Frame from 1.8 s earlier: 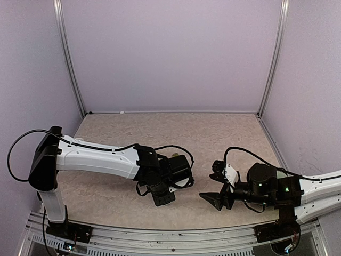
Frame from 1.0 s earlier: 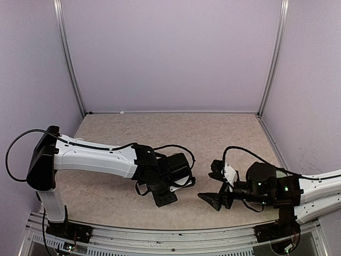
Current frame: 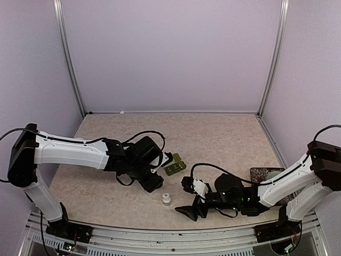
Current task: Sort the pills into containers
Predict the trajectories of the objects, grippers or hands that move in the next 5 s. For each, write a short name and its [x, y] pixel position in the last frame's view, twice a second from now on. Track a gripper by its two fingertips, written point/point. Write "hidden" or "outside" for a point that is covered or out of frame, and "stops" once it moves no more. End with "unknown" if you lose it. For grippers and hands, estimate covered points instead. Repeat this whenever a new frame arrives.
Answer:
robot's left gripper: [152, 176]/[161, 186] [155, 178]/[164, 188] [157, 182]/[165, 191] [157, 183]/[165, 192] [155, 181]/[163, 190] [145, 181]/[155, 190] [135, 178]/[151, 190] [133, 179]/[149, 190] stops
robot's right gripper: [176, 209]/[185, 190] [172, 205]/[178, 187] [172, 207]/[177, 190] [173, 208]/[177, 191] [173, 209]/[177, 192] [170, 196]/[173, 184] [164, 200]/[166, 191] [165, 202]/[167, 195] [165, 202]/[167, 195] [165, 200]/[166, 195] [165, 198]/[166, 194]

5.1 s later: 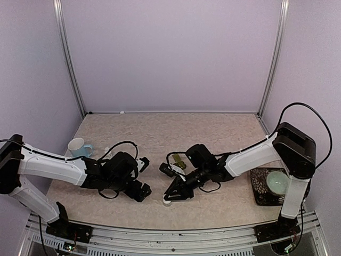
robot's left gripper: [134, 181]/[150, 192] [134, 182]/[151, 193] [135, 182]/[152, 194] [135, 183]/[152, 194] [135, 183]/[152, 194] [134, 183]/[151, 195] [134, 183]/[151, 194] [134, 181]/[151, 193] [134, 179]/[151, 191] [151, 176]/[167, 193] [161, 186]/[173, 205]
robot's right gripper: [166, 198]/[166, 195] [170, 198]/[170, 194] [168, 198]/[169, 193] [167, 201]/[168, 196] [167, 202]/[168, 197] [167, 203]/[168, 197] [167, 203]/[168, 196] [168, 207]/[170, 195] [168, 209]/[170, 198] [175, 210]/[178, 197] [191, 202]/[196, 190]

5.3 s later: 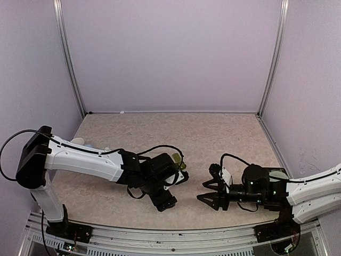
robot's left gripper: [163, 189]/[173, 206] [164, 195]/[171, 207] [165, 197]/[169, 205] [168, 195]/[171, 201] [167, 195]/[170, 201] [172, 188]/[175, 195] [173, 188]/[177, 194] [173, 188]/[176, 194] [174, 187]/[177, 193] [173, 182]/[177, 188] [175, 177]/[179, 183]
robot's right gripper: [197, 197]/[203, 185] [200, 197]/[206, 185] [200, 196]/[206, 184] [192, 201]/[197, 187] [185, 204]/[190, 190] [174, 202]/[179, 188] [173, 200]/[176, 188] [173, 202]/[175, 191] [174, 197]/[178, 182] [176, 198]/[179, 183] [173, 187]/[179, 173]

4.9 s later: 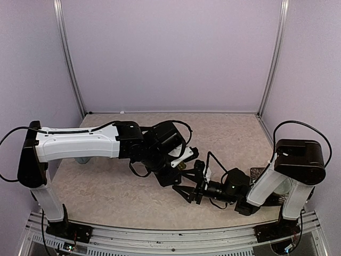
robot's left gripper: [175, 177]/[179, 183] [176, 175]/[180, 181] [176, 175]/[180, 181] [176, 175]/[180, 181] [173, 171]/[183, 184] [167, 159]/[182, 177] [172, 162]/[182, 174] [176, 165]/[183, 173] [177, 166]/[182, 173] [179, 168]/[182, 172] [182, 171]/[184, 175]
robot's right gripper: [173, 187]/[179, 173] [174, 185]/[181, 172] [175, 184]/[180, 174] [175, 183]/[178, 177] [177, 183]/[180, 178] [178, 180]/[181, 175] [179, 181]/[181, 176] [178, 181]/[181, 177] [178, 180]/[181, 176] [178, 181]/[181, 176] [179, 186]/[181, 181]

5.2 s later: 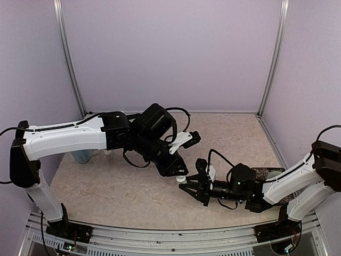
small white pill bottle: [181, 178] [183, 177] [184, 177] [184, 176] [183, 175] [183, 175] [183, 175] [183, 175] [183, 175] [184, 174] [187, 171]
robot's left gripper: [184, 170]/[186, 174] [183, 167]/[186, 172] [181, 164]/[186, 170] [179, 160]/[187, 170] [180, 165]/[187, 175] [181, 165]/[188, 175] [183, 165]/[188, 174] [183, 166]/[188, 174] [183, 167]/[187, 175] [185, 167]/[188, 172] [190, 159]/[193, 164]
robot's right gripper: [180, 185]/[182, 181] [182, 184]/[184, 179] [183, 184]/[185, 180] [183, 183]/[185, 178] [182, 181]/[184, 176] [181, 181]/[183, 177] [181, 182]/[183, 177] [181, 182]/[183, 177] [181, 182]/[183, 177] [182, 181]/[184, 177] [188, 175]/[190, 170]

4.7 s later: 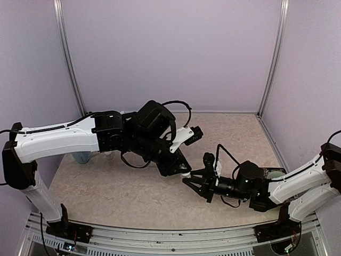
small white pill bottle: [185, 173] [189, 169] [190, 165] [192, 160] [195, 154] [193, 156] [195, 159] [196, 163] [195, 165] [195, 160] [195, 156]
robot's left gripper: [186, 165]/[189, 170] [192, 158]/[195, 162] [190, 157]/[194, 162] [192, 154]/[197, 157] [194, 147]/[199, 149] [192, 147]/[197, 149] [194, 149]/[197, 152] [197, 153]/[199, 158] [196, 163]/[198, 170] [196, 164]/[198, 184] [186, 131]/[195, 154]
robot's right gripper: [183, 180]/[185, 175] [189, 174]/[191, 169] [188, 173]/[190, 168] [192, 167]/[195, 163] [193, 159]/[197, 156] [192, 162]/[196, 158] [191, 165]/[194, 161] [194, 170]/[196, 166] [195, 174]/[196, 170] [198, 166]/[199, 162] [193, 166]/[194, 162]

